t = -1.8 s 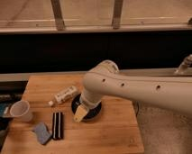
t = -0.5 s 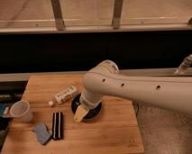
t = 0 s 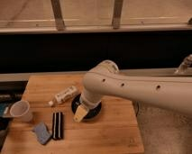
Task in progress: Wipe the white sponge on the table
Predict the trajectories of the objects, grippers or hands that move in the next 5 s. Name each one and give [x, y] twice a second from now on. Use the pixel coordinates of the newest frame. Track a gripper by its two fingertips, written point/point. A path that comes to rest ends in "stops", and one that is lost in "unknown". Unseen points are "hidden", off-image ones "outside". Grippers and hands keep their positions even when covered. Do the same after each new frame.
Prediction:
blue-gray sponge: [42, 133] [42, 133] [42, 133] [42, 133] [42, 133] [42, 133] [42, 133] [42, 133] [43, 133] [44, 133] [42, 141]
robot's right gripper: [76, 120]/[90, 100] [72, 121]/[85, 100] [47, 126]/[58, 102] [36, 128]/[47, 103] [35, 131]/[45, 106] [27, 141]/[36, 117] [26, 143]/[35, 118] [29, 143]/[38, 120] [34, 146]/[44, 126] [38, 139]/[42, 131] [40, 135]/[41, 134]

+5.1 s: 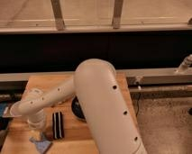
blue-gray sponge: [41, 143] [40, 139] [38, 131] [35, 123] [38, 128] [41, 133] [43, 135] [34, 126] [29, 136] [39, 138] [49, 125]
translucent plastic cup: [22, 111] [22, 111] [21, 111] [20, 111] [19, 112] [18, 113] [16, 114] [16, 114] [15, 115] stops
black block with white stripes: [58, 126] [58, 126] [58, 126] [58, 126] [58, 125] [58, 125] [59, 125] [59, 125] [59, 125] [59, 124] [62, 119]
robot's right gripper: [40, 135]/[40, 134] [36, 131]/[37, 129] [39, 124]/[40, 122] [31, 117]/[31, 116] [19, 131]/[20, 130] [29, 142]/[30, 141] [39, 128]/[39, 126] [28, 120]/[29, 119] [21, 132]/[21, 130] [32, 133]/[33, 132] [44, 119]/[44, 118]

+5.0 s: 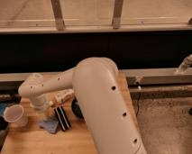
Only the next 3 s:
blue-gray sponge: [49, 125] [46, 114] [31, 114] [29, 126] [40, 123] [47, 118] [47, 114]
translucent plastic cup: [16, 116] [16, 116] [11, 120] [6, 130] stops
black block with white stripes: [62, 119] [64, 114] stops
robot's right gripper: [44, 119]/[44, 118] [41, 107]/[41, 106] [25, 108]/[26, 106] [23, 121]/[23, 120] [33, 124]/[34, 123] [43, 110]/[43, 109] [39, 109]/[40, 107]

